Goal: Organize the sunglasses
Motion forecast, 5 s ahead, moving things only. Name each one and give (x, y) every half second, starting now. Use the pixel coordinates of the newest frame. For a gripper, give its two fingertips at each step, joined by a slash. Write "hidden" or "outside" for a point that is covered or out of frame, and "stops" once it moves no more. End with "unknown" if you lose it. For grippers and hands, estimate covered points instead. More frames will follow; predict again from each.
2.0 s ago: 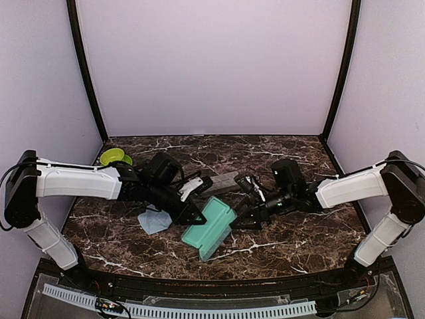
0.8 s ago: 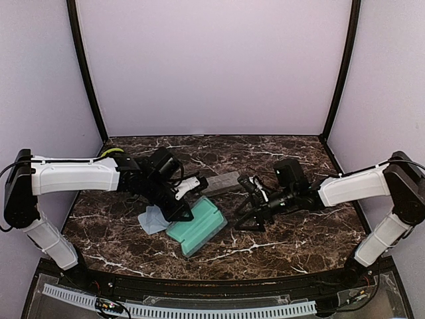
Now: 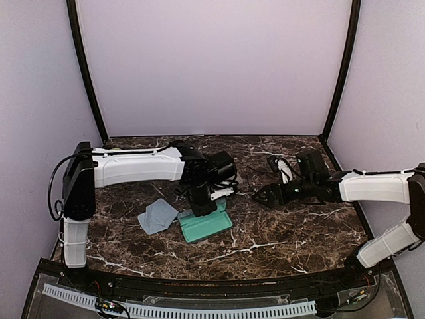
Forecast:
light blue cleaning cloth: (157, 217) (157, 217) (157, 217) (157, 217) (157, 217) (157, 217) (157, 217) (158, 217) (158, 217) (158, 216) (154, 185)
robot's left gripper: (201, 207)/(204, 213) (199, 203)/(205, 218) (188, 179)/(205, 203) (149, 186)/(166, 191) (137, 198)/(151, 199) (134, 210)/(145, 210) (134, 216)/(142, 215) (135, 218)/(142, 217) (138, 218)/(141, 218) (141, 214)/(141, 214) (151, 178)/(151, 178)
robot's right gripper: (253, 198)/(269, 191) (255, 198)/(272, 192) (267, 186)/(290, 183) (265, 181)/(287, 178) (262, 183)/(283, 179) (259, 189)/(280, 185) (257, 191)/(277, 187) (257, 191)/(276, 187) (255, 191)/(274, 187) (255, 192)/(274, 188) (252, 189)/(271, 185)

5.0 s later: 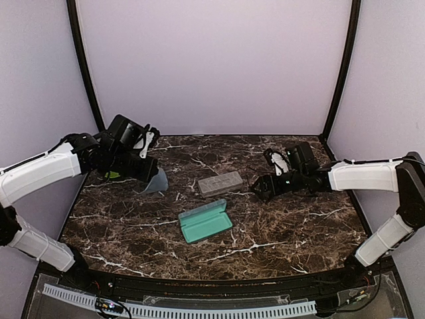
light blue cleaning cloth: (154, 182) (197, 184) (254, 231) (259, 247) (255, 249) stops
robot's left gripper: (156, 171)/(156, 171) (197, 164)/(198, 165) (268, 217)/(268, 217) (235, 241)/(235, 242) (230, 243)/(231, 244) (230, 242)/(230, 242) (227, 244)/(227, 244) stops
robot's right gripper: (251, 189)/(270, 184) (248, 176)/(265, 171) (271, 169)/(289, 169) (270, 198)/(283, 198) (263, 225)/(270, 224) (262, 239)/(268, 237) (262, 243)/(267, 241) (261, 241)/(265, 239) (260, 242)/(264, 241) (261, 240)/(263, 239) (262, 239)/(262, 239)

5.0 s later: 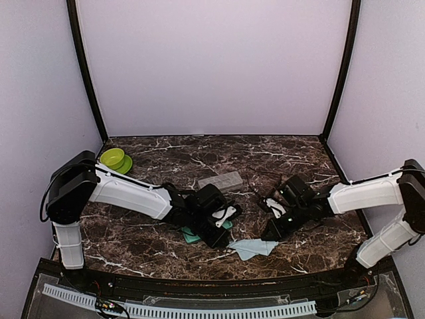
light blue cleaning cloth: (253, 248) (255, 239) (257, 209) (242, 221) (240, 228) (261, 228) (258, 240) (255, 248) stops
robot's left gripper: (227, 244)/(227, 245) (238, 226)/(238, 227) (241, 206)/(241, 206) (240, 201)/(241, 201) (243, 221)/(244, 221) (265, 208)/(266, 208) (253, 227)/(254, 227) (236, 238)/(236, 238) stops
robot's right gripper: (262, 238)/(262, 238) (263, 218)/(263, 218) (269, 193)/(269, 193) (274, 194)/(275, 194) (278, 208)/(278, 207) (277, 208)/(286, 205) (281, 203)/(292, 202) (268, 230)/(276, 229) (270, 245)/(277, 244) (267, 251)/(273, 249) (269, 250)/(270, 250)

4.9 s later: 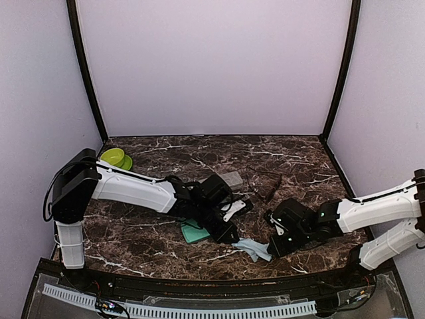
light blue cleaning cloth: (253, 249) (253, 248) (253, 248) (253, 249) (253, 249) (253, 249) (253, 249) (253, 249) (253, 248) (256, 242) (257, 232)
robot's left gripper: (237, 241)/(238, 241) (237, 241)/(238, 241) (237, 241)/(238, 241) (237, 241)/(237, 242) (237, 241)/(237, 241) (237, 241)/(237, 241) (237, 242)/(238, 242) (237, 242)/(238, 242) (237, 242)/(238, 242) (241, 235)/(242, 235) (246, 218)/(246, 219)
robot's right gripper: (268, 251)/(271, 250) (269, 246)/(269, 245) (268, 244)/(270, 243) (267, 243)/(271, 242) (267, 246)/(271, 244) (265, 246)/(269, 244) (266, 246)/(268, 245) (265, 245)/(267, 244) (266, 243)/(266, 243) (268, 232)/(268, 232) (270, 213)/(271, 212)

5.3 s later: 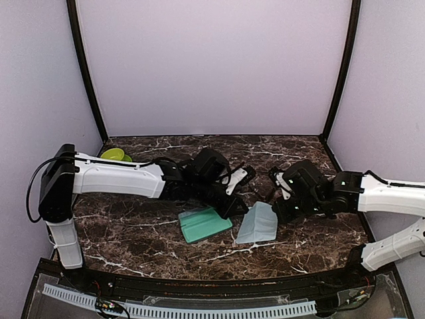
light blue cleaning cloth: (258, 224) (260, 218) (260, 222) (259, 225) (260, 235) (261, 241) stops
robot's left gripper: (247, 211)/(247, 212) (248, 207)/(249, 208) (250, 208)/(251, 208) (253, 212)/(253, 213) (250, 227)/(250, 227) (248, 231)/(249, 232) (244, 230)/(245, 231) (244, 229)/(245, 229) (245, 229)/(246, 229) (246, 228)/(247, 228) (245, 232)/(245, 232)
robot's right gripper: (274, 208)/(274, 208) (275, 204)/(276, 203) (275, 204)/(275, 203) (273, 210)/(274, 210) (271, 223)/(272, 223) (276, 226)/(276, 226) (279, 224)/(280, 224) (278, 225)/(278, 224) (277, 224)/(277, 224) (277, 226)/(277, 226) (275, 227)/(276, 227)

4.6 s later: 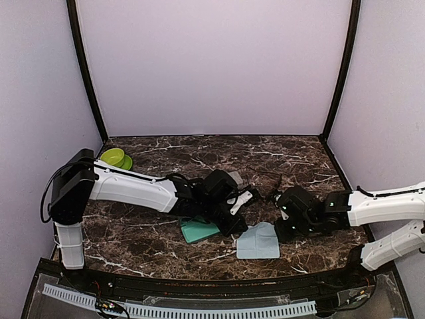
light blue cleaning cloth: (258, 242) (258, 243) (258, 245) (258, 248) (258, 249) stops
robot's left gripper: (246, 229)/(246, 230) (245, 232)/(245, 233) (240, 239)/(241, 240) (240, 246)/(241, 247) (241, 248)/(241, 249) (240, 249)/(241, 250) (240, 251)/(240, 251) (240, 252)/(240, 252) (240, 252)/(240, 252) (239, 253)/(240, 255) (235, 253)/(240, 259)
robot's right gripper: (276, 227)/(277, 227) (275, 228)/(275, 228) (274, 235)/(275, 235) (275, 238)/(276, 237) (276, 243)/(277, 243) (276, 246)/(277, 246) (276, 246)/(277, 246) (275, 249)/(275, 248) (276, 251)/(277, 251) (276, 252)/(278, 251) (274, 252)/(281, 249)

